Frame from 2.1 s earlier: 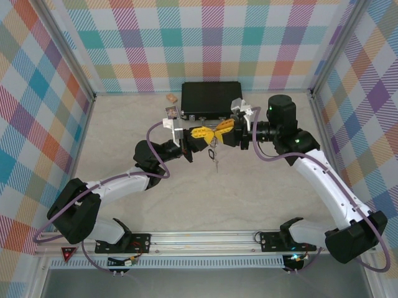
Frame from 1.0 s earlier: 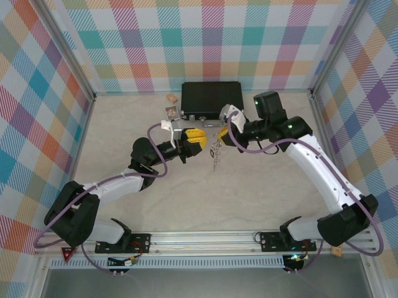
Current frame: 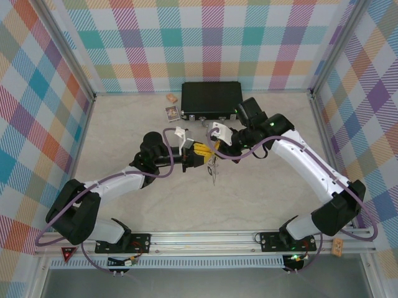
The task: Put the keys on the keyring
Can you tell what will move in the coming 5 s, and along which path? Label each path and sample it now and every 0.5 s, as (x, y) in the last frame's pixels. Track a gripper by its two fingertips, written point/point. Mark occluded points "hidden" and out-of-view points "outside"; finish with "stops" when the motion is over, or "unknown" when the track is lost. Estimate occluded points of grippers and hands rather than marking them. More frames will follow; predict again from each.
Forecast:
large metal keyring plate: (213, 168) (214, 167) (212, 167) (213, 168) (213, 168) (213, 167) (212, 162) (211, 158) (210, 160) (209, 160) (212, 163)
key with black tag: (210, 170) (209, 169) (209, 170) (208, 170) (209, 170) (209, 169) (208, 163) (207, 159) (205, 161) (204, 161) (208, 166)
robot's left gripper: (210, 151)/(211, 154) (210, 151)/(211, 154) (210, 149)/(211, 152) (211, 149)/(211, 152) (211, 149)/(212, 152) (212, 151)/(212, 151) (211, 143)/(211, 143) (209, 140)/(209, 140) (210, 141)/(210, 141) (210, 142)/(210, 142) (209, 143)/(210, 148)
robot's right gripper: (213, 154)/(213, 154) (213, 154)/(213, 154) (213, 154)/(213, 154) (214, 155)/(214, 155) (214, 153)/(214, 153) (215, 153)/(215, 153) (220, 153)/(222, 146) (215, 146)/(217, 141) (212, 145)/(214, 142) (212, 146)/(212, 146) (214, 149)/(214, 149)

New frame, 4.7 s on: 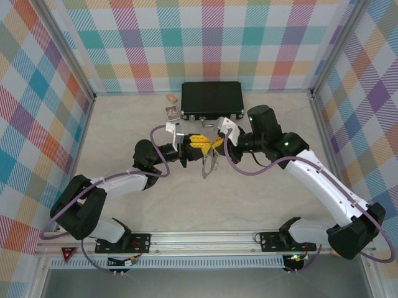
large metal keyring plate: (210, 160) (214, 165) (211, 169) (213, 168) (211, 164) (210, 155) (212, 152) (209, 153) (209, 151) (211, 152) (213, 153)
key with black tag: (204, 161) (211, 169) (211, 172) (210, 172) (208, 166) (206, 156) (208, 153) (207, 153) (207, 152) (209, 153) (209, 155)
robot's left gripper: (210, 141)/(210, 145) (208, 147)/(209, 151) (210, 151)/(211, 155) (211, 152)/(212, 155) (211, 150)/(211, 150) (211, 136)/(211, 136) (211, 132)/(211, 132) stops
robot's right gripper: (212, 147)/(213, 146) (215, 154)/(215, 154) (214, 155)/(214, 155) (214, 155)/(214, 155) (216, 158)/(217, 152) (221, 141)/(224, 135) (217, 135)/(218, 132) (214, 136)/(214, 135) (220, 144)/(224, 136) (216, 148)/(220, 139) (213, 143)/(215, 140)

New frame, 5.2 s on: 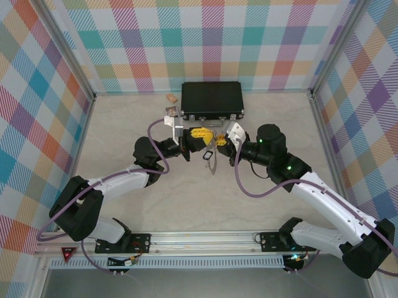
large metal keyring plate: (213, 153) (211, 153) (213, 155) (215, 157) (216, 159) (219, 156) (210, 153) (194, 145) (178, 137) (179, 140) (182, 143)
key with black tag: (208, 155) (210, 155) (211, 157) (212, 159) (214, 161) (221, 159) (217, 155) (207, 154) hidden hidden hidden
key with black tag: (219, 139) (221, 140) (223, 141) (225, 141) (226, 142) (226, 140) (222, 138) hidden hidden hidden hidden
robot's left gripper: (212, 134)/(212, 134) (214, 137)/(214, 137) (215, 139)/(215, 139) (217, 141)/(217, 141) (217, 141)/(217, 143) (210, 132)/(215, 148) (185, 122)/(199, 138) (163, 122)/(182, 133) (149, 126)/(170, 136) stops
robot's right gripper: (214, 142)/(214, 141) (218, 141)/(218, 141) (218, 141)/(218, 141) (221, 142)/(221, 142) (224, 142)/(224, 142) (225, 139)/(225, 139) (213, 136)/(214, 136) (196, 132)/(196, 132) (180, 127)/(180, 127) (183, 130)/(183, 130) (190, 134)/(190, 134)

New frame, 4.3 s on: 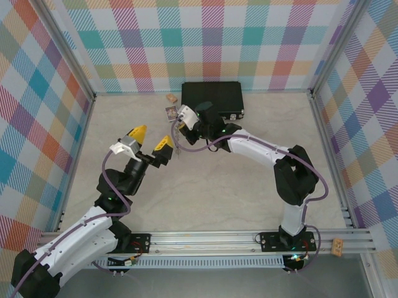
large metal keyring plate: (177, 138) (181, 142) (185, 145) (188, 149) (193, 153) (195, 156) stops
key with black tag: hidden hidden hidden (197, 155) (199, 159) (203, 162) (206, 163) stops
robot's left gripper: (145, 127)/(167, 135) (147, 128)/(169, 136) (148, 128)/(170, 136) (150, 128)/(171, 136) (151, 128)/(172, 137) (151, 128)/(172, 137) (151, 129)/(172, 138) (151, 129)/(172, 138) (151, 130)/(172, 138) (155, 132)/(176, 139) (152, 136)/(175, 138)
robot's right gripper: (181, 128)/(181, 128) (186, 133)/(186, 133) (198, 137)/(198, 137) (210, 146)/(210, 146) (215, 154)/(215, 154) (220, 159)/(220, 159) (225, 159)/(225, 159) (226, 162)/(230, 158) (234, 161)/(240, 156) (236, 153)/(244, 149) (246, 150)/(269, 147)

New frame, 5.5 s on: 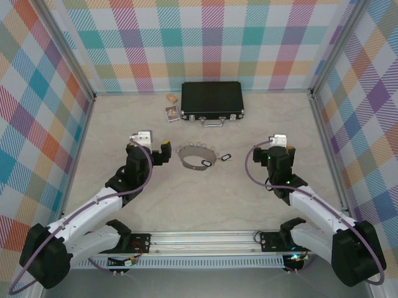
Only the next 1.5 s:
robot's left gripper: (140, 142)/(163, 142) (123, 148)/(145, 144) (123, 154)/(144, 152) (121, 147)/(142, 143)

